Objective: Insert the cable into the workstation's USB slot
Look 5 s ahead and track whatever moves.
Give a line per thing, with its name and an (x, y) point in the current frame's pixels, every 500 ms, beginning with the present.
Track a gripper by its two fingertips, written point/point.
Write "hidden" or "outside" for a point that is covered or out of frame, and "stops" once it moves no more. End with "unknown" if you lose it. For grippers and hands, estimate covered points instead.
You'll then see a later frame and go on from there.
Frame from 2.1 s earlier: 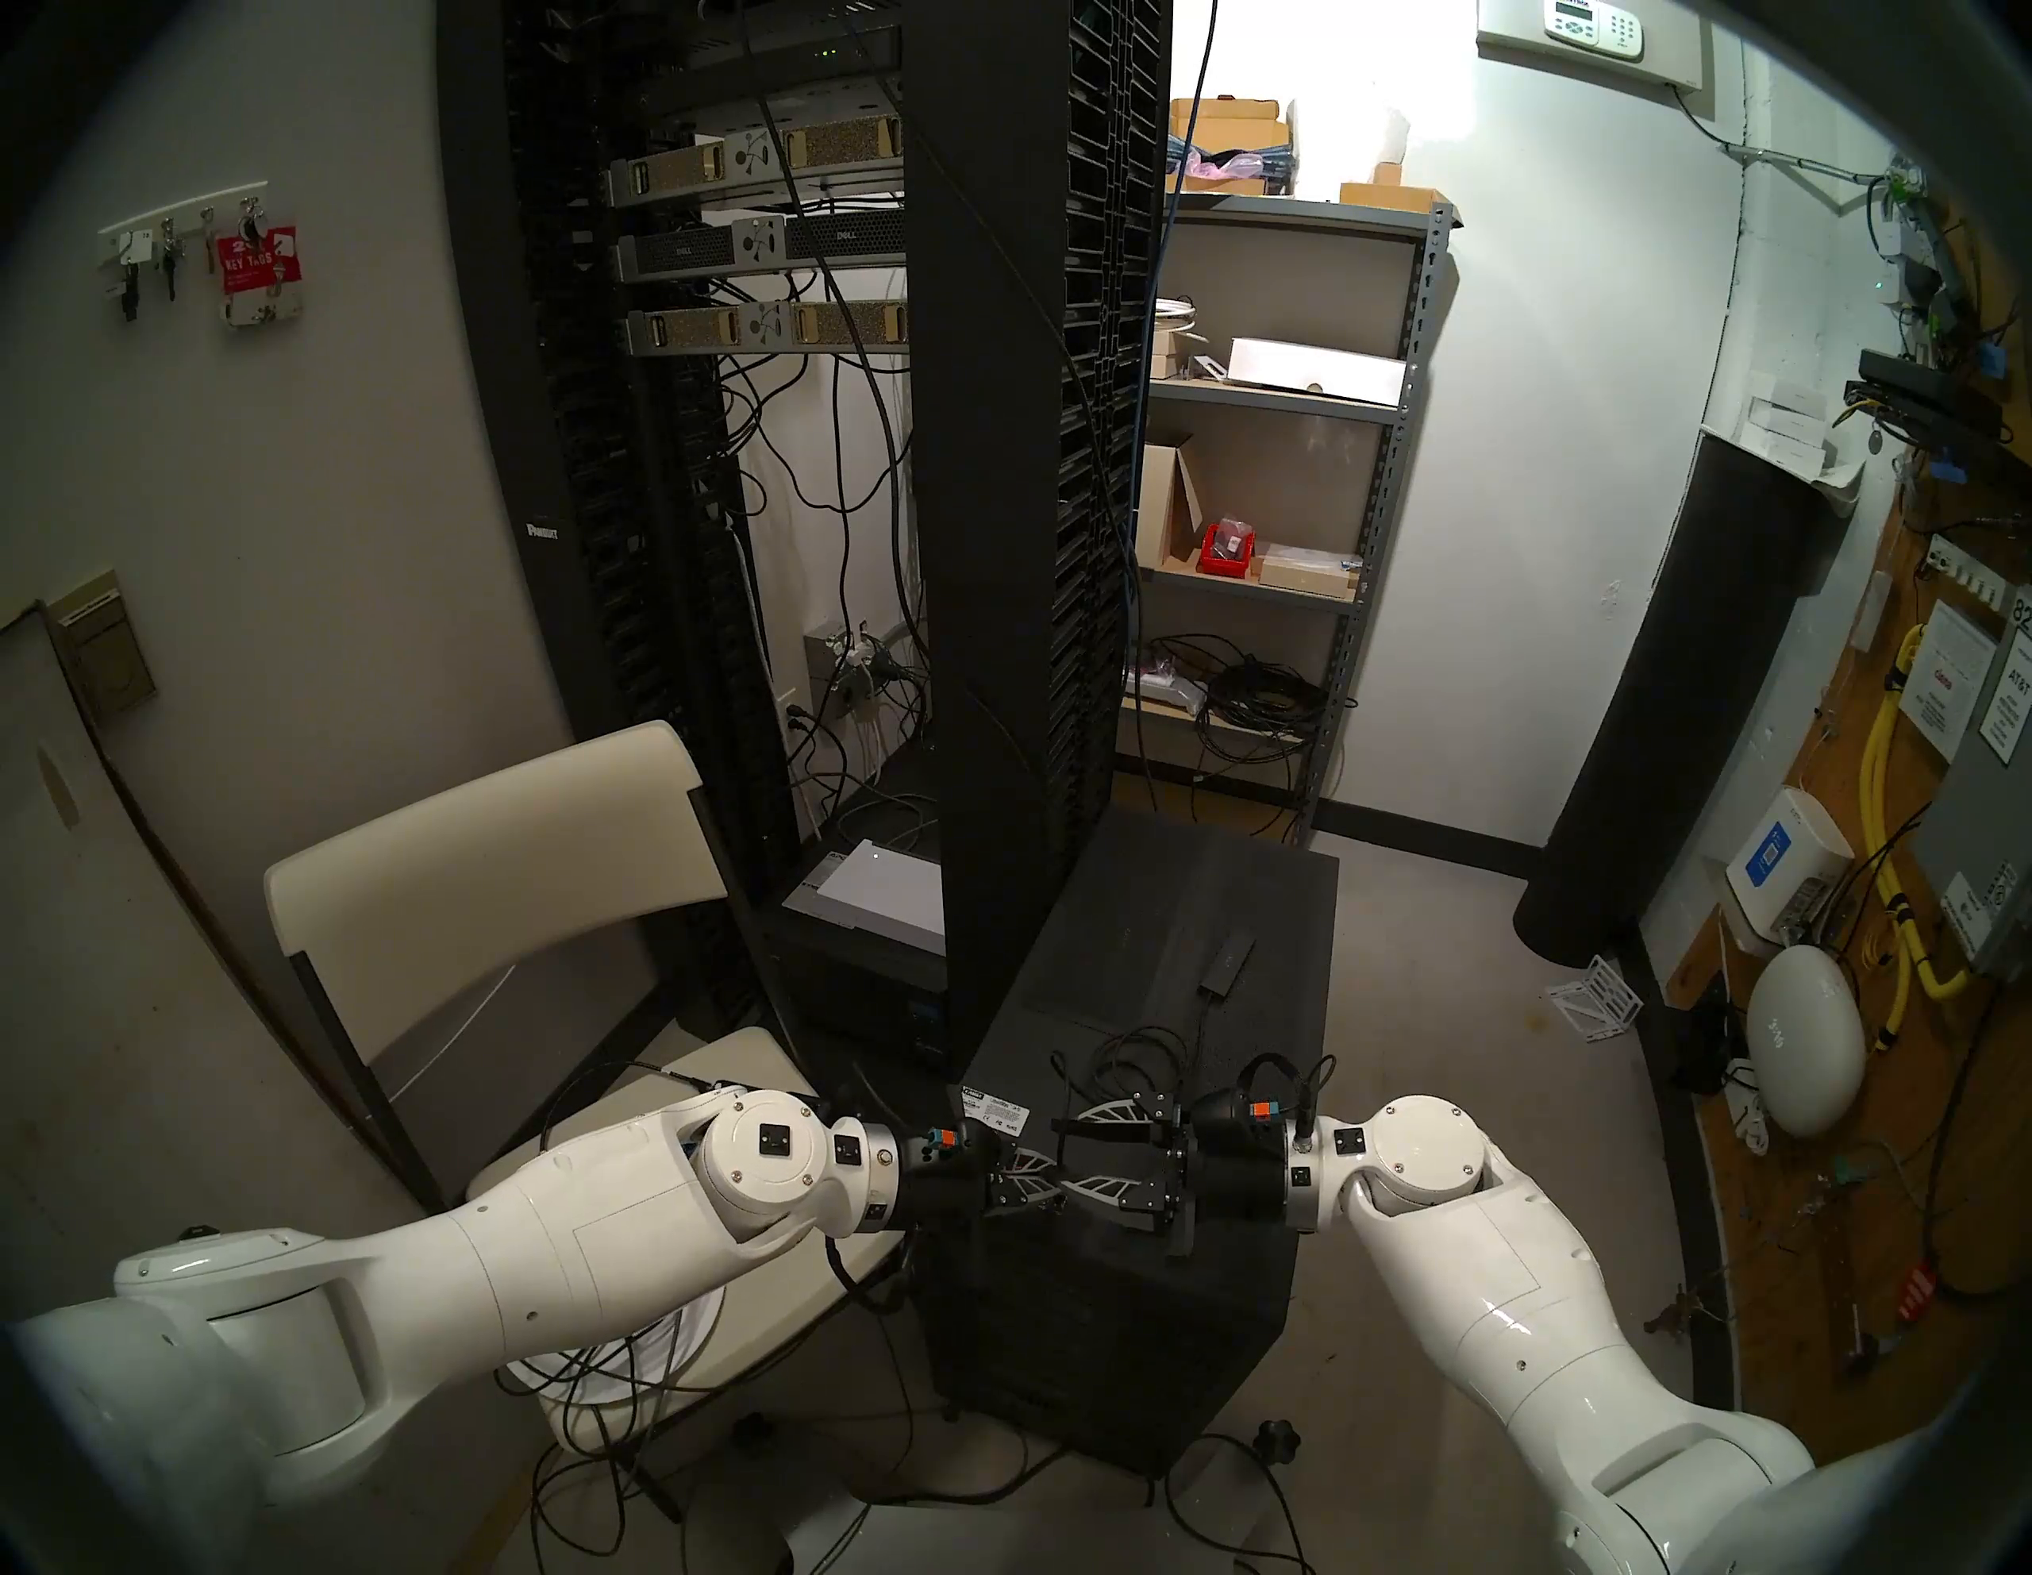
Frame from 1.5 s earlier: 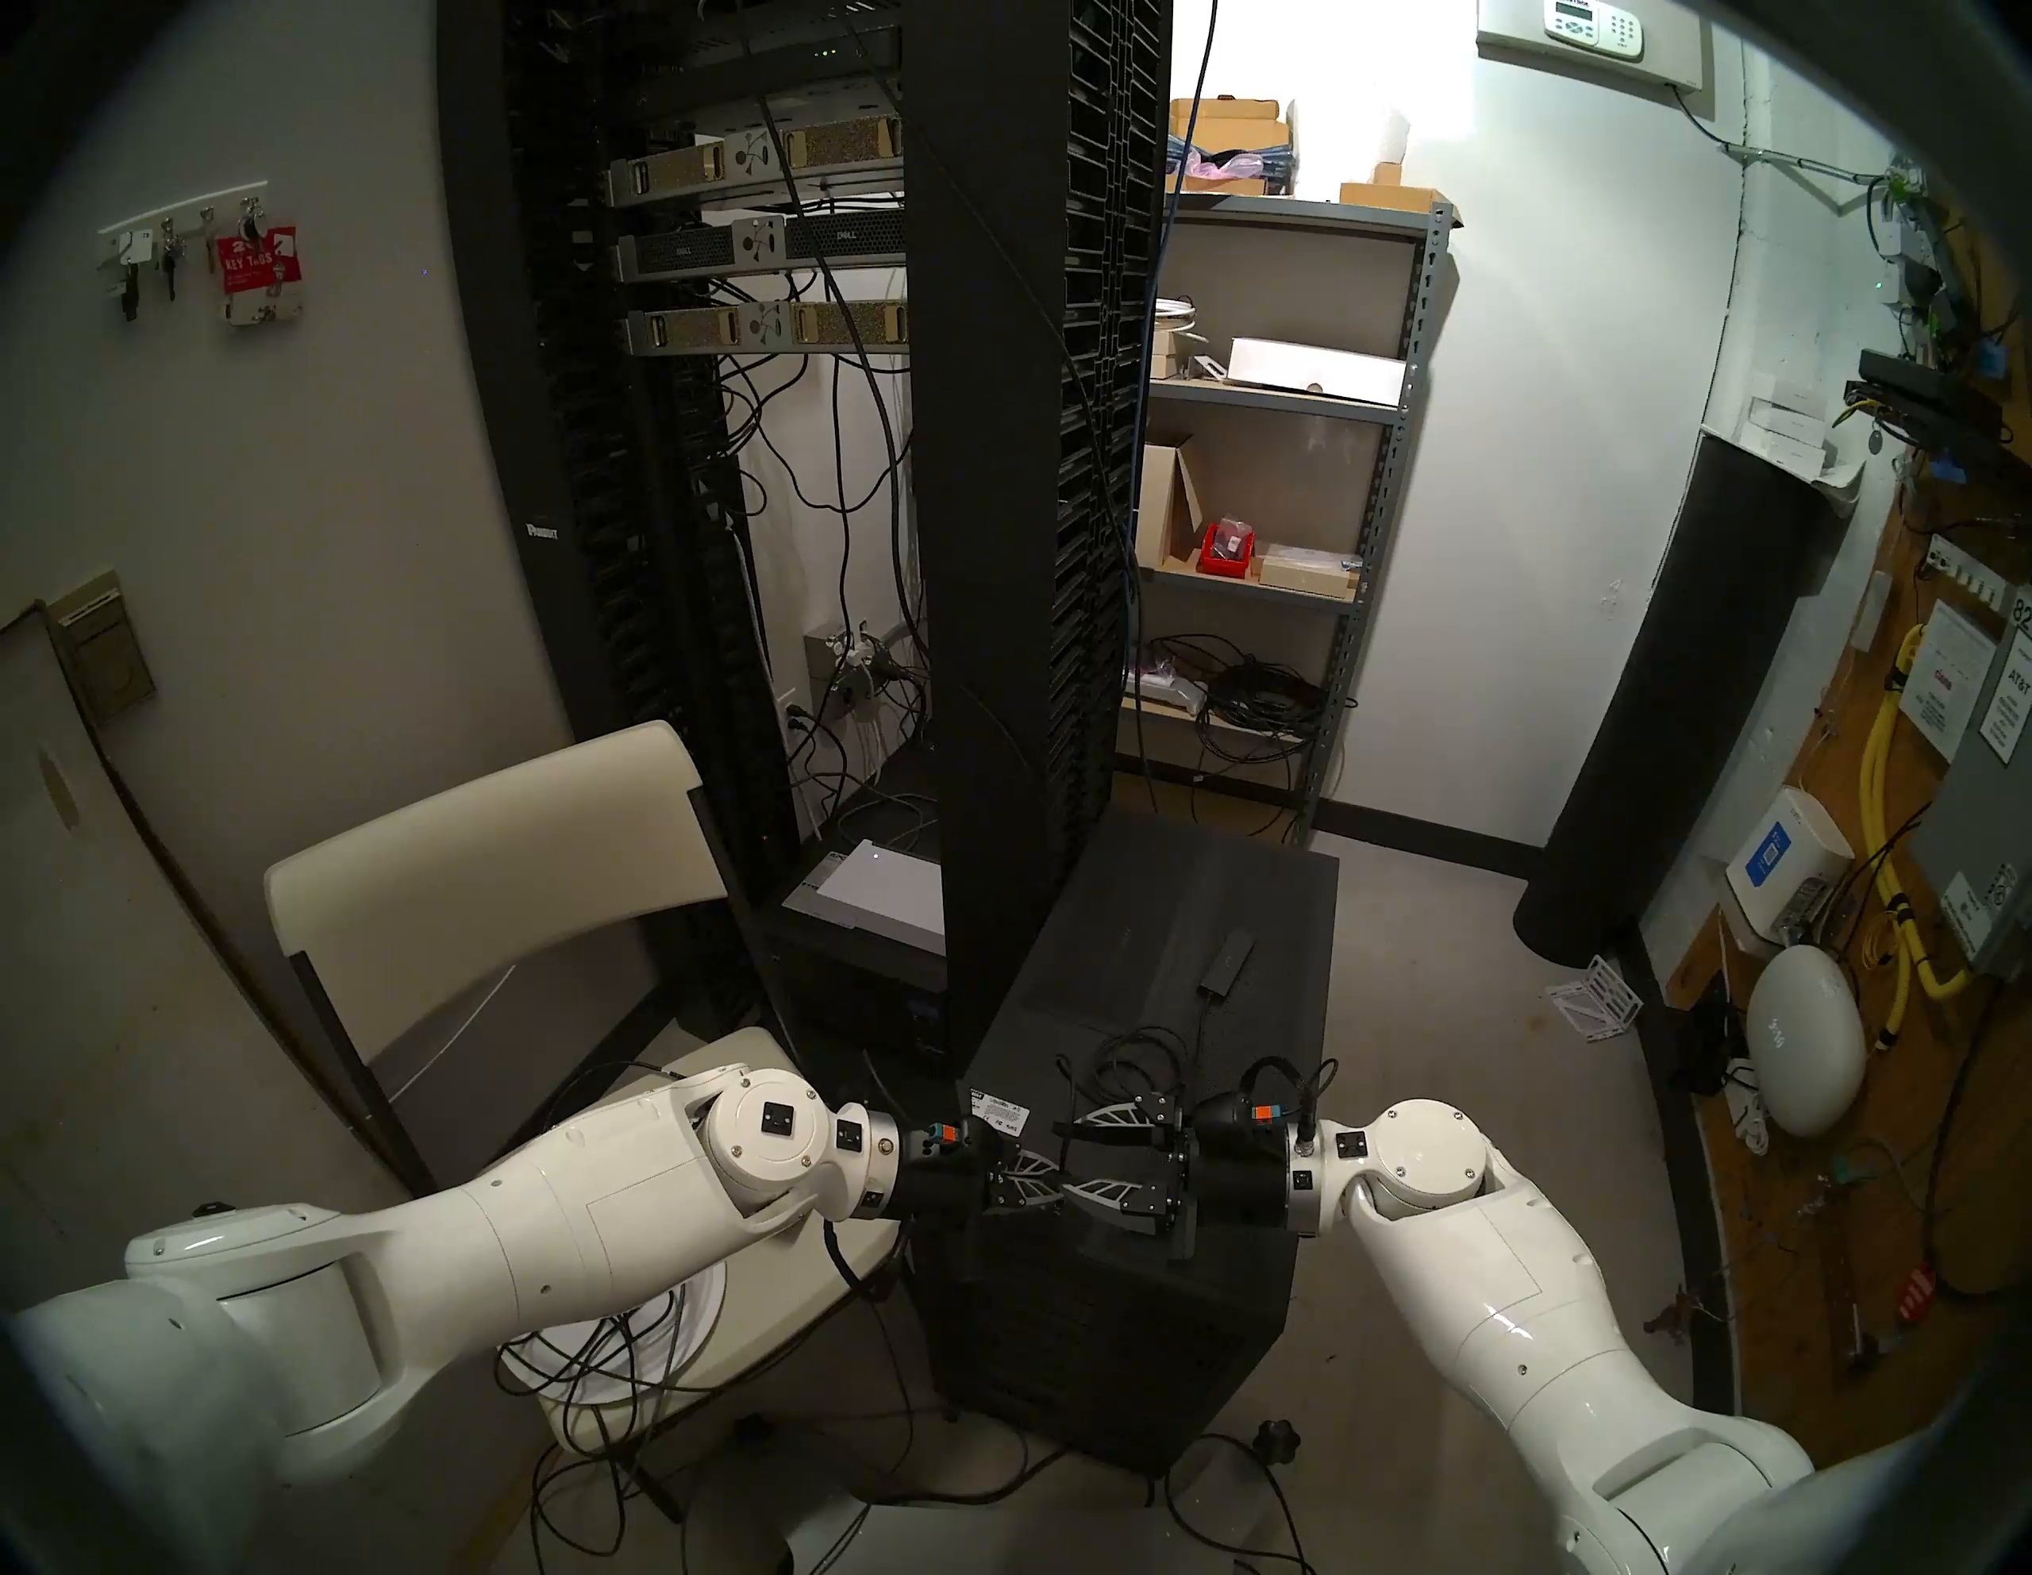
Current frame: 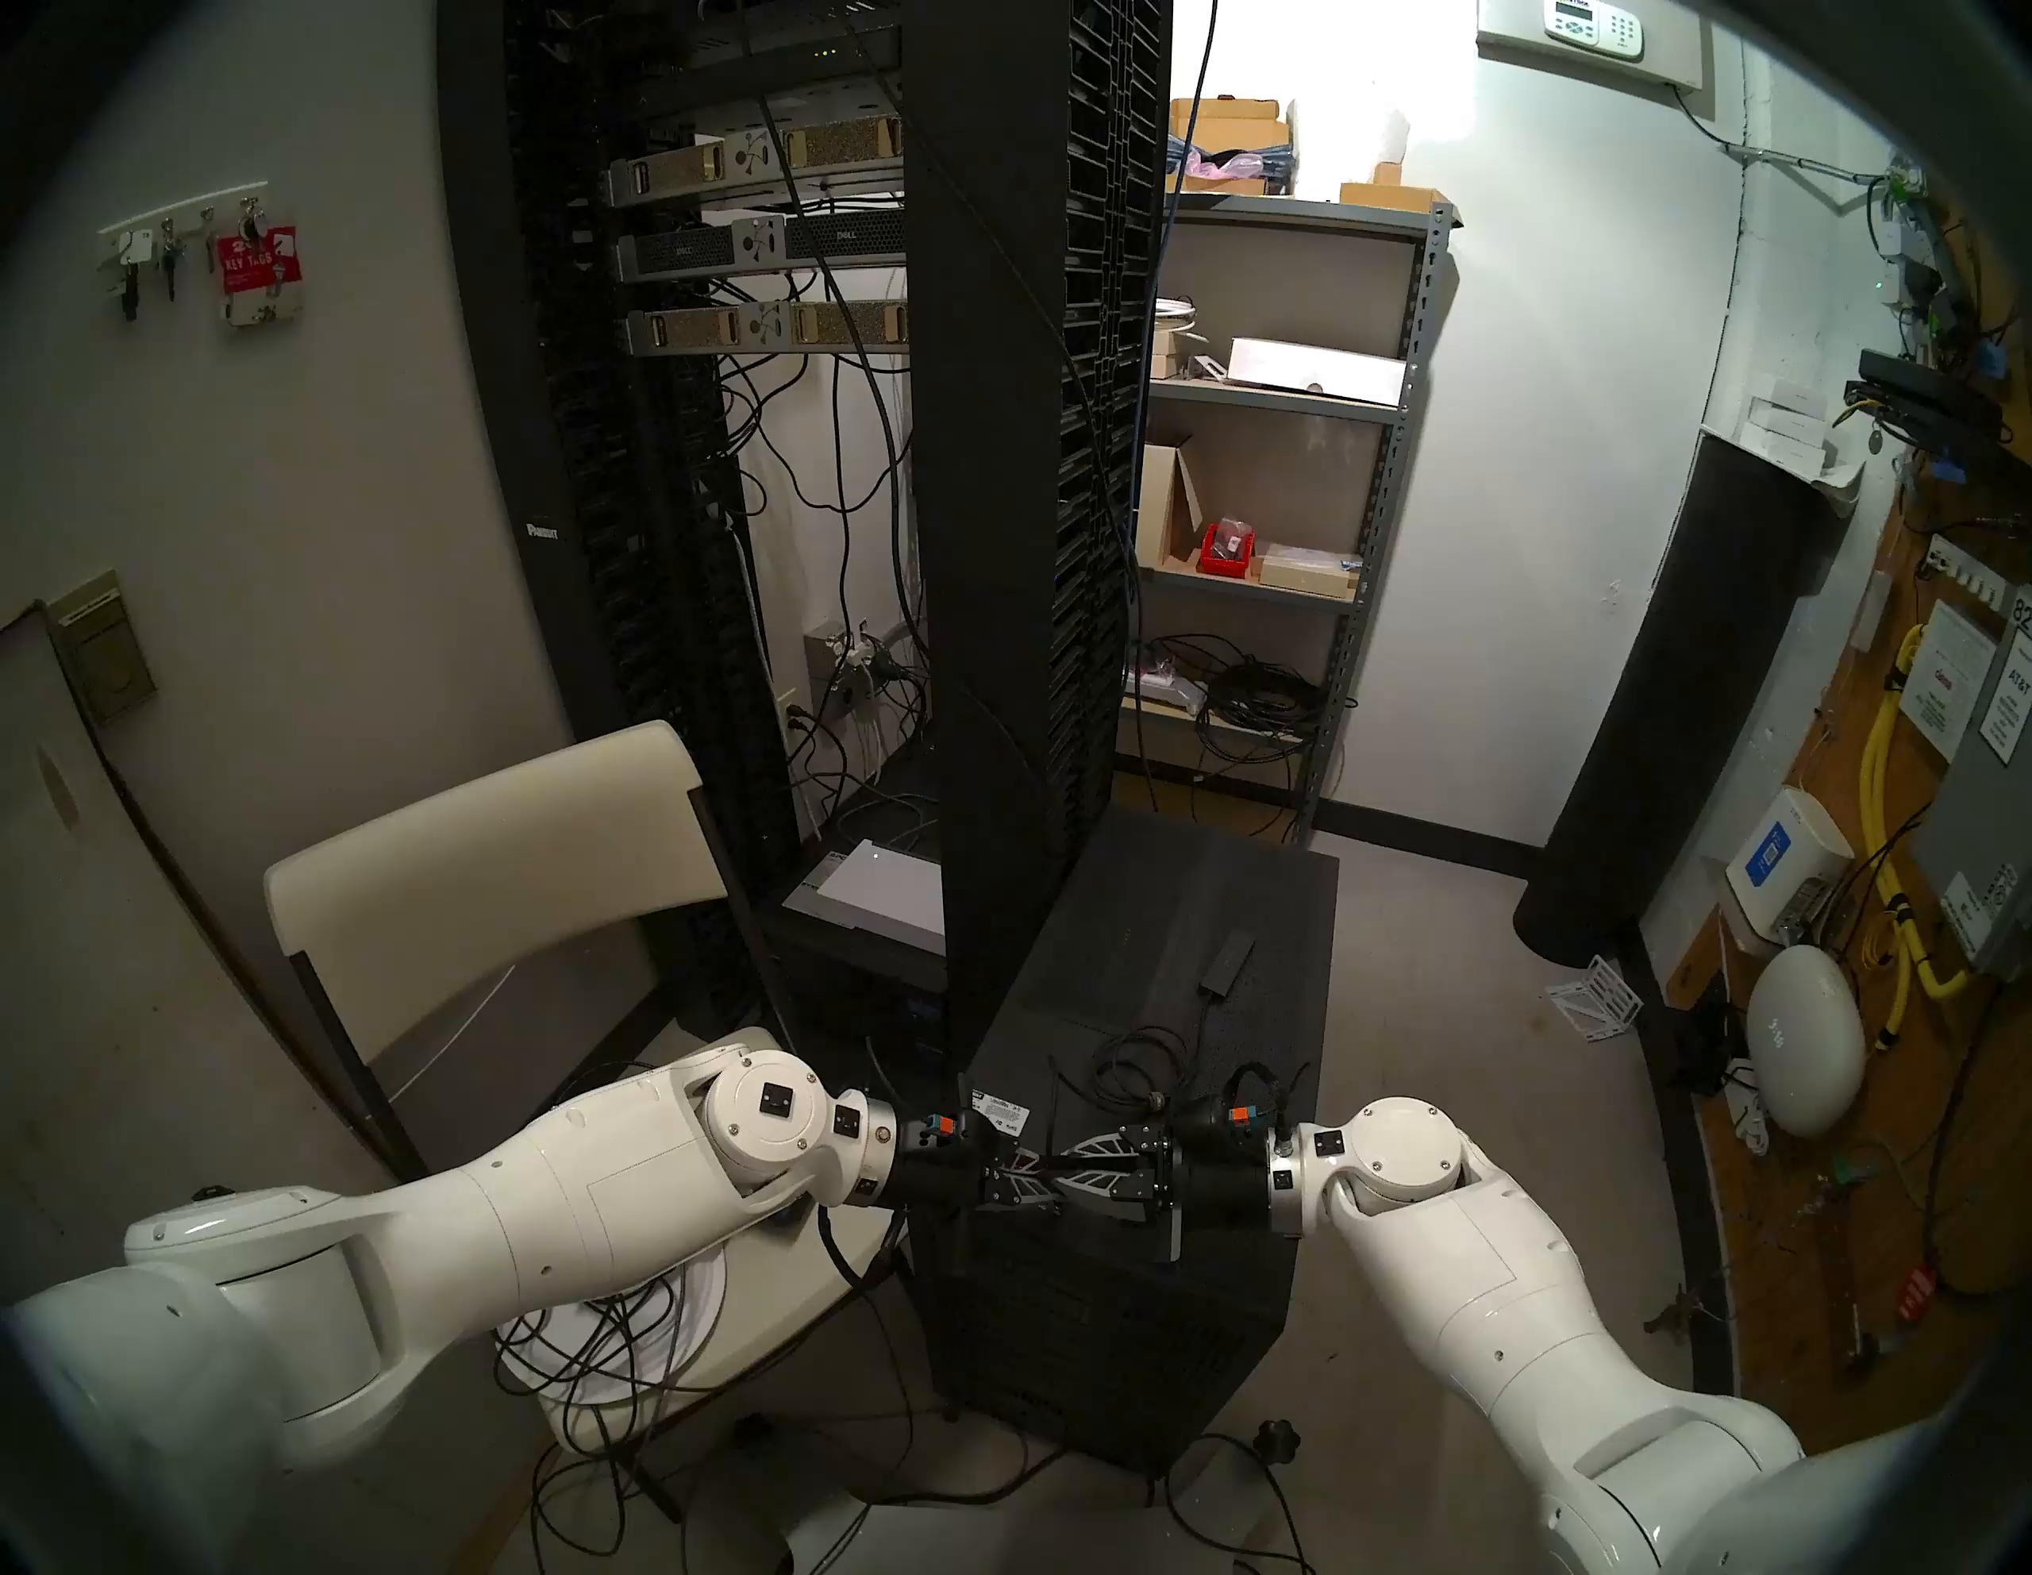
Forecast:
robot's left gripper: (1064, 1180)/(1064, 1184) (1062, 1177)/(1062, 1182) (1062, 1180)/(1062, 1184) (1059, 1181)/(1059, 1186) (1056, 1174)/(1057, 1181) (1052, 1148)/(1058, 1211) (1033, 1159)/(1047, 1235) (1011, 1171)/(1049, 1241) (994, 1186)/(1040, 1231) (1015, 1169)/(1060, 1206) (1016, 1163)/(1046, 1189)
robot's right gripper: (1049, 1147)/(1042, 1183) (1046, 1161)/(1045, 1163) (1050, 1158)/(1049, 1166) (1047, 1150)/(1042, 1175) (1039, 1158)/(1039, 1160) (1045, 1166)/(1044, 1169) (1051, 1146)/(1050, 1149) (1038, 1137)/(1037, 1140) (1029, 1145)/(1028, 1148) stops

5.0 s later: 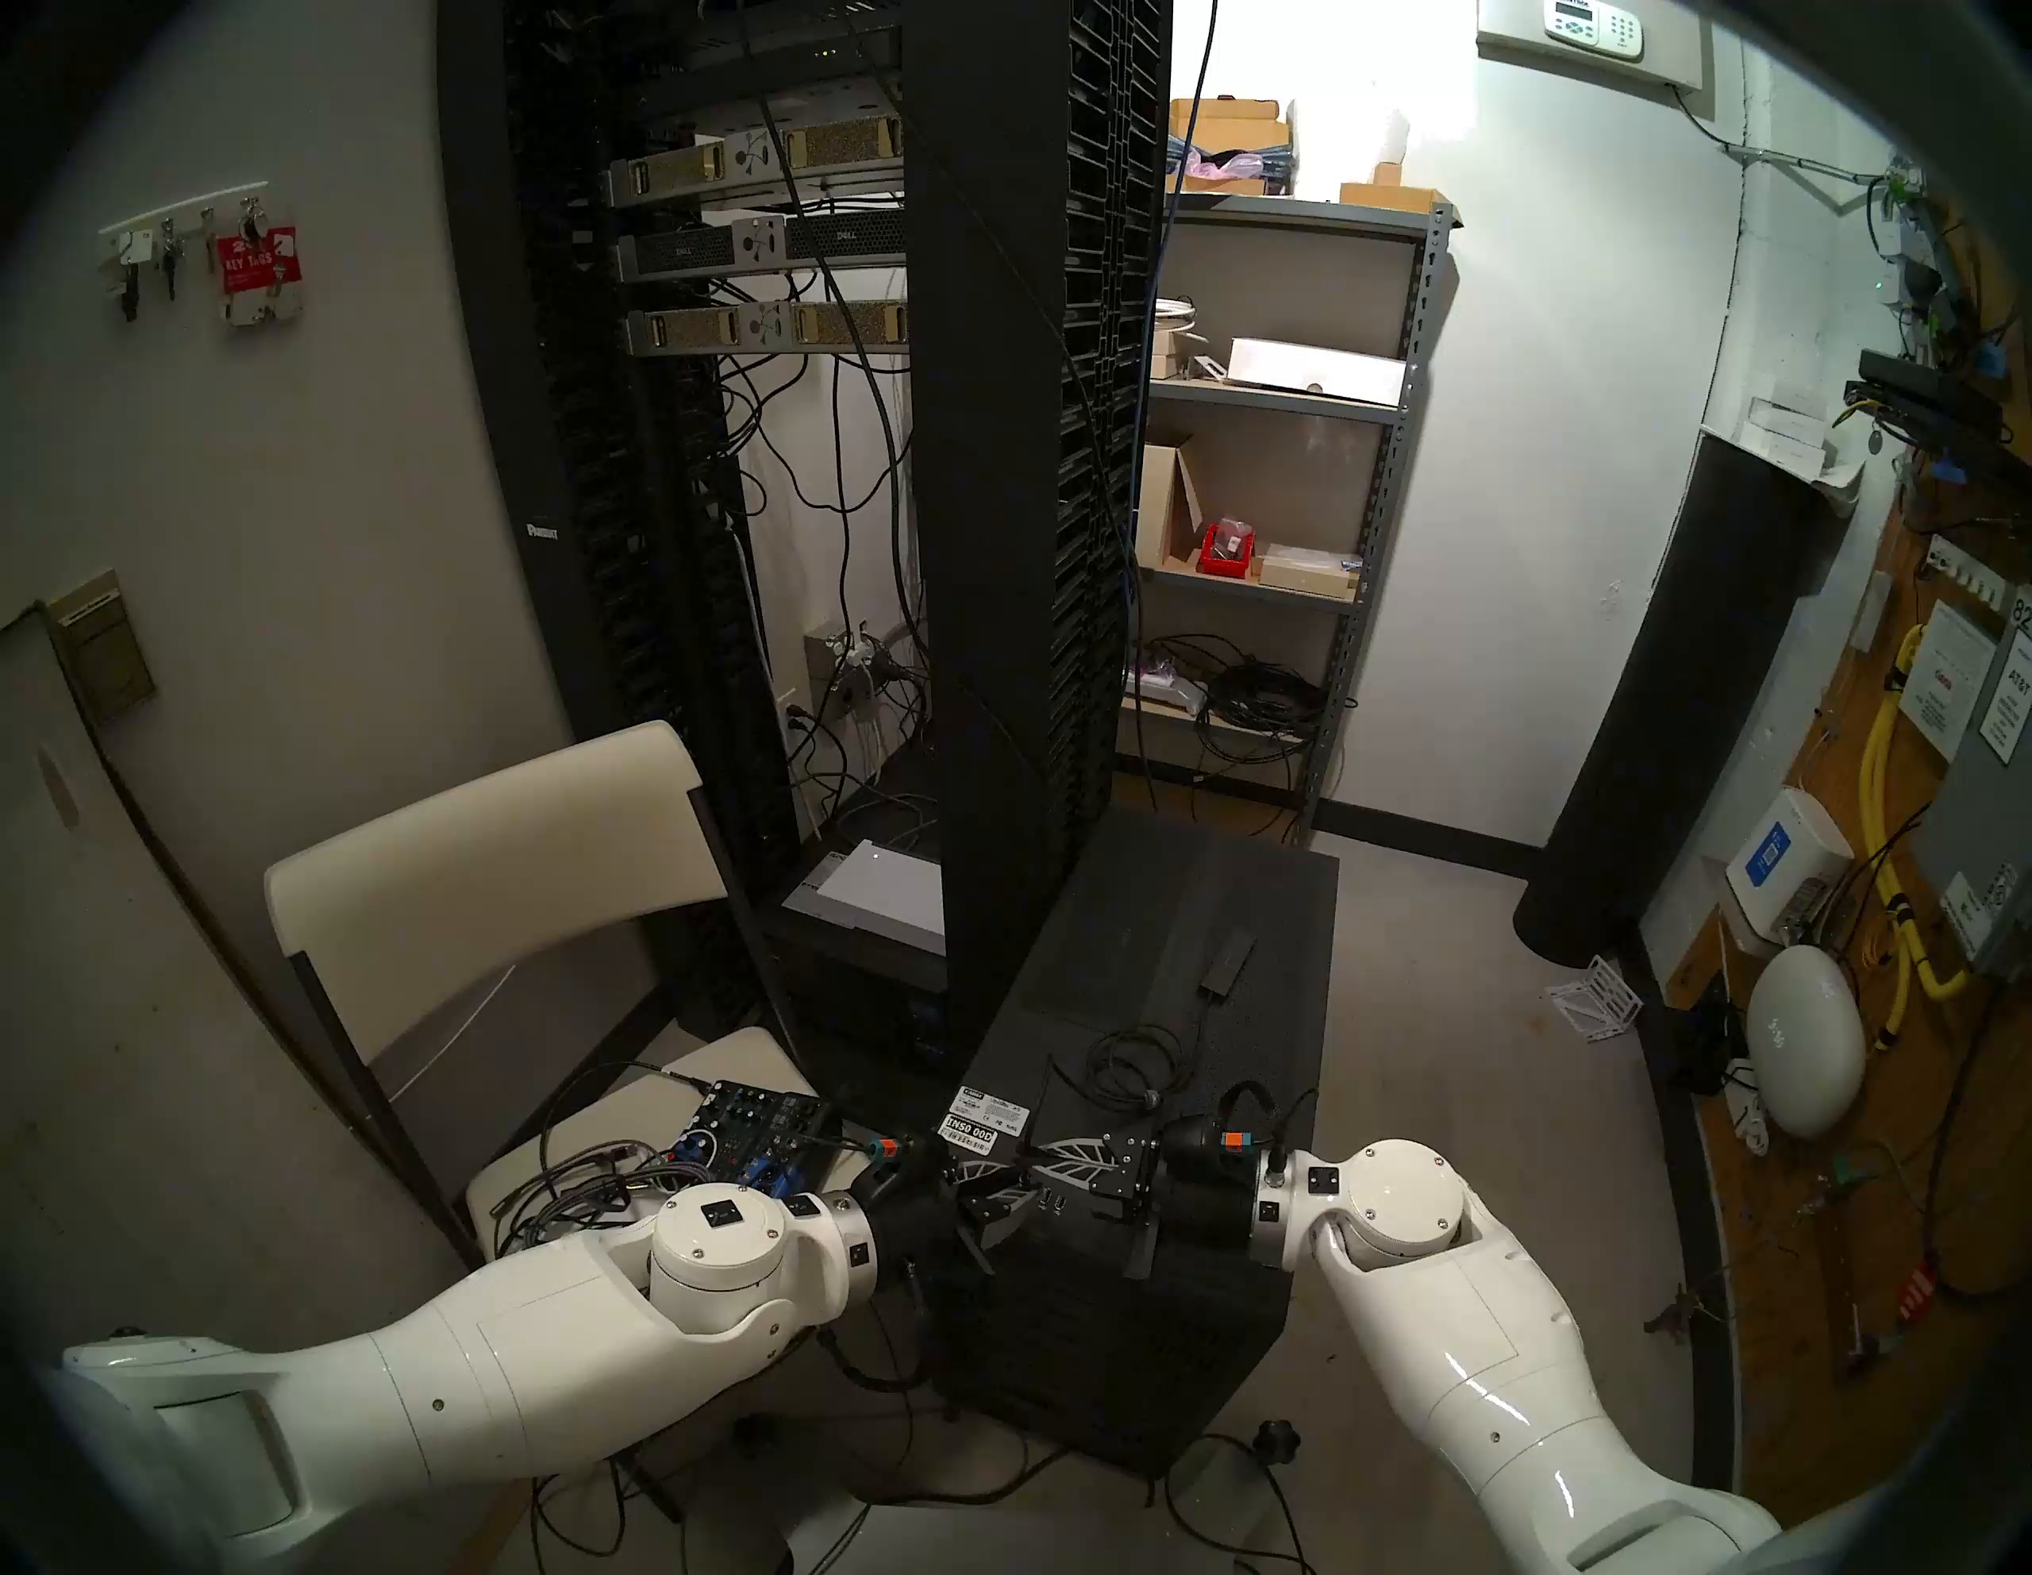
robot's left gripper: (1016, 1163)/(1046, 1189) (1031, 1178)/(1037, 1184) stops

